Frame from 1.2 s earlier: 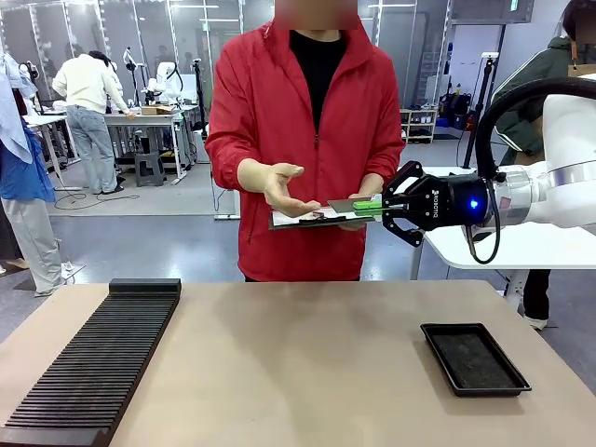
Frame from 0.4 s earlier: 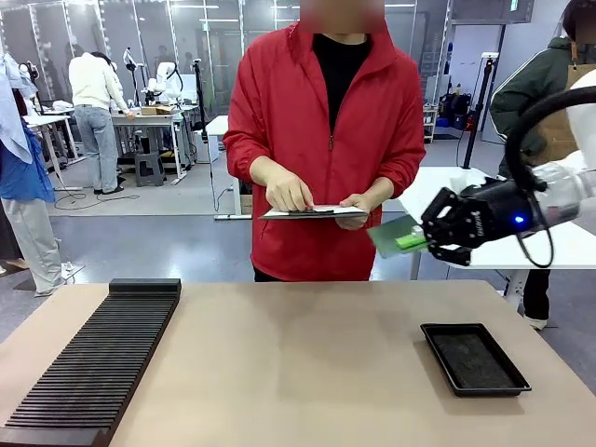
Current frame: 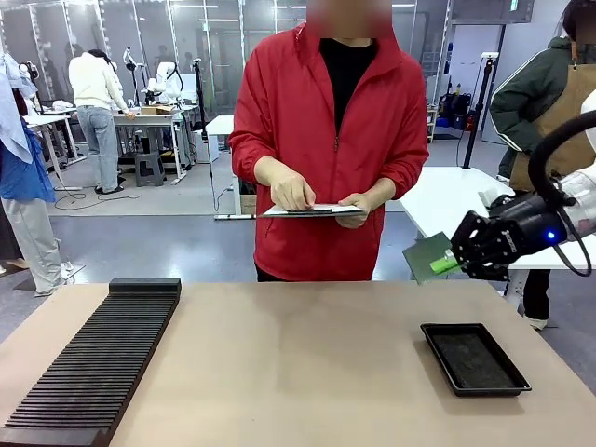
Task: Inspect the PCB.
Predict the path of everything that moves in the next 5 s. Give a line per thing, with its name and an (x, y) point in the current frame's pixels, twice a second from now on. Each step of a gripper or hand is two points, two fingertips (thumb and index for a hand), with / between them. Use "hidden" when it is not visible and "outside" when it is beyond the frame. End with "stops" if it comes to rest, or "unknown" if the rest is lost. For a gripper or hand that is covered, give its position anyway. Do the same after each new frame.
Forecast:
green circuit board: (431, 258) (459, 293) (467, 325) (465, 339) (466, 343) (466, 344) (467, 348) (474, 351) (474, 354) (474, 357) (474, 359)
clipboard with white paper: (313, 211) (308, 209) (307, 211) (311, 216) (295, 213) (314, 217) (314, 214) (314, 214) (308, 211) (309, 207) (304, 210)
reddish pen: (306, 207) (296, 183) (295, 182) (288, 186) (301, 183) (289, 186) (273, 185) (281, 184) (293, 180) (287, 175) (279, 178)
hand on the left: (307, 200)/(312, 205) (295, 182)/(300, 187) (294, 184)/(298, 192) (287, 188)/(292, 197) (300, 185)/(304, 195) (286, 189)/(292, 198) (274, 188)/(277, 186) (282, 186)/(285, 186) (295, 182)/(299, 183) (296, 174)/(297, 181) (288, 174)/(291, 184)
hand on the right: (339, 203)/(334, 218) (333, 201)/(327, 214) (329, 203)/(323, 216) (331, 205)/(325, 221) (321, 204)/(315, 217) (332, 206)/(328, 224) (332, 204)/(327, 221) (333, 204)/(327, 220) (330, 201)/(325, 214) stops
robot's right gripper: (434, 273)/(433, 272) (462, 306)/(462, 305) (471, 345)/(470, 344) (466, 357)/(465, 356) (468, 360)/(467, 360) (467, 361)/(465, 359) (478, 365)/(454, 348) (488, 360)/(456, 342) (498, 350)/(459, 334) (505, 336)/(464, 322) (507, 337)/(465, 322)

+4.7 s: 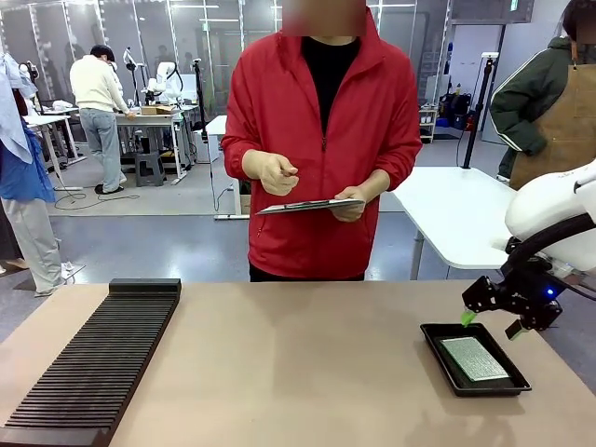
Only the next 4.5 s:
clipboard with white paper: (310, 206) (300, 212) (301, 214) (297, 210) (297, 208) (295, 203) (289, 199) (282, 195) (278, 194) (277, 197)
reddish pen: (285, 173) (276, 182) (260, 182) (265, 183) (277, 188) (283, 188) (277, 186) (271, 185) (268, 186) (269, 192)
hand on the left: (296, 170)/(296, 180) (283, 176)/(288, 187) (265, 177)/(271, 187) (270, 178)/(272, 189) (284, 184)/(279, 196) (292, 187)/(286, 198) (288, 185)/(280, 193) (283, 183)/(275, 188) (282, 185)/(271, 187) (284, 191)/(271, 190)
hand on the right: (335, 197)/(329, 210) (326, 202)/(323, 216) (319, 202)/(316, 217) (321, 199)/(317, 217) (323, 196)/(319, 213) (322, 192)/(316, 207) (319, 189)/(308, 205) (316, 186)/(300, 202) (311, 187)/(292, 202) (306, 191)/(286, 205)
robot's right gripper: (505, 337)/(463, 323) (507, 337)/(465, 322) (507, 337)/(465, 322) (510, 334)/(468, 318) (535, 318)/(498, 289) (591, 321)/(583, 271) outside outside stops

